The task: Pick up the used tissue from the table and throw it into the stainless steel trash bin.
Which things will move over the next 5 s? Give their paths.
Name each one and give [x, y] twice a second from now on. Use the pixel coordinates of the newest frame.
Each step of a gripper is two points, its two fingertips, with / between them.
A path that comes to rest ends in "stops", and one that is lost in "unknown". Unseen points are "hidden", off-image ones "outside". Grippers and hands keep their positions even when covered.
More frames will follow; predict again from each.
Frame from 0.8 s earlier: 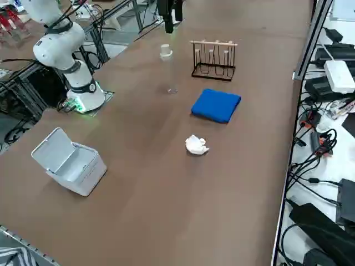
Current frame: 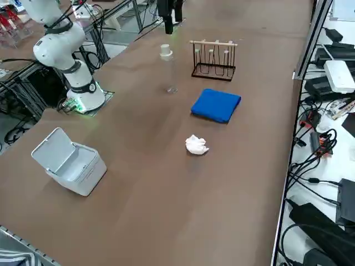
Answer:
crumpled white tissue: [196, 145] [196, 145] [196, 145] [196, 145] [196, 145] [196, 145] [196, 145] [192, 141] [181, 138] [152, 141] [123, 143]
gripper: [169, 33]/[179, 22] [186, 61]/[194, 49] [197, 116]/[201, 101] [199, 136]/[202, 120] [197, 150]/[200, 134] [194, 156]/[197, 140] [194, 158]/[197, 142] [194, 155]/[196, 145] [182, 139]/[183, 134] [153, 142]/[153, 137] [121, 150]/[122, 144]

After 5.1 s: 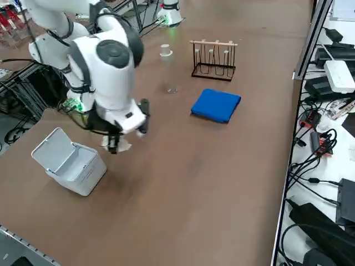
crumpled white tissue: [115, 144] [85, 152] hidden hidden hidden hidden hidden hidden hidden hidden hidden
gripper: [113, 151]/[114, 145] [84, 158]/[85, 151] [68, 164]/[70, 155] [72, 170]/[75, 147] [89, 159]/[91, 136] [139, 123]/[139, 102] [181, 75]/[182, 60] [186, 39]/[192, 27] [174, 16]/[183, 6] [165, 14]/[174, 4] [165, 15]/[174, 5]

